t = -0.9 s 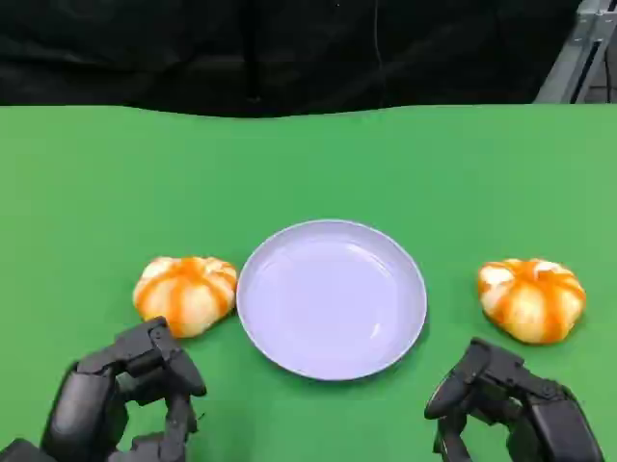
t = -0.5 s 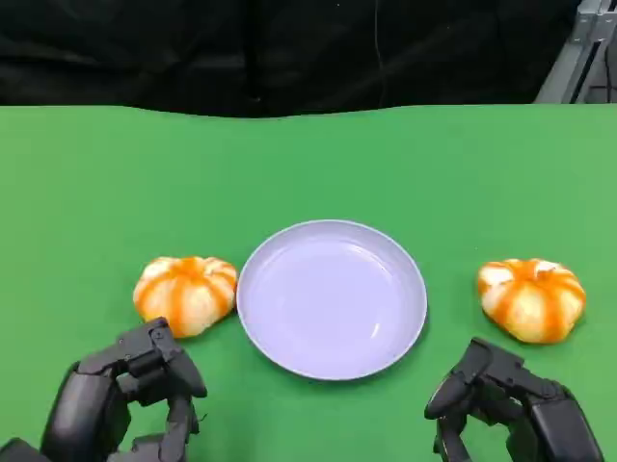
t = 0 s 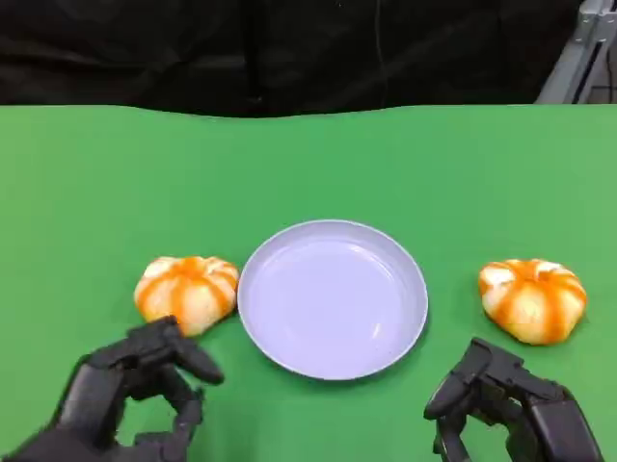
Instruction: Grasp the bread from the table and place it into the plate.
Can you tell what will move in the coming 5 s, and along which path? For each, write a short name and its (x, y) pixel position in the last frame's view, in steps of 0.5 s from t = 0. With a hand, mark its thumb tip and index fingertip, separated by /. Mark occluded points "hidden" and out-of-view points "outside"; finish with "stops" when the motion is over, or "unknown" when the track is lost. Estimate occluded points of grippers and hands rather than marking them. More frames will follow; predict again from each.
orange-striped bread roll: (185, 295) (185, 295) (185, 295) (185, 296) (192, 259) (222, 223) (262, 230) (288, 253) (329, 280) (349, 282) (349, 282)
left robot hand: (173, 380)/(219, 378) (164, 361)/(200, 264) (170, 341)/(195, 272) (174, 327)/(192, 273) (179, 295)/(196, 231) (204, 268)/(224, 194) (239, 275)/(266, 199) (266, 292)/(292, 221) (301, 311)/(325, 244) (294, 298)/(331, 223) (255, 293)/(304, 221)
right robot hand: (453, 420)/(429, 414) (450, 421)/(426, 416) (447, 426)/(424, 421) (445, 430)/(422, 424) (444, 429)/(420, 423) (443, 427)/(419, 421) (443, 427)/(419, 421) (443, 428)/(419, 421) (442, 428)/(417, 422) (441, 426)/(417, 419) (443, 423)/(418, 416)

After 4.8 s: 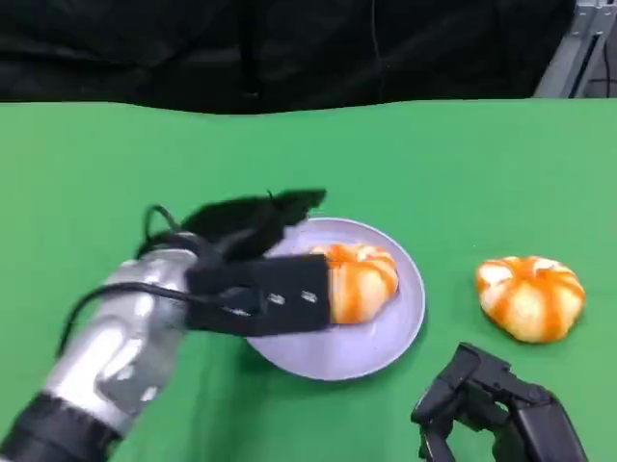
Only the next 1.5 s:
left robot hand: (270, 279)/(322, 194) (233, 314)/(277, 260) (196, 348)/(231, 325) (166, 375)/(195, 377)
right robot hand: (441, 424)/(416, 418) (445, 420)/(421, 413) (450, 415)/(426, 409) (454, 411)/(430, 405)

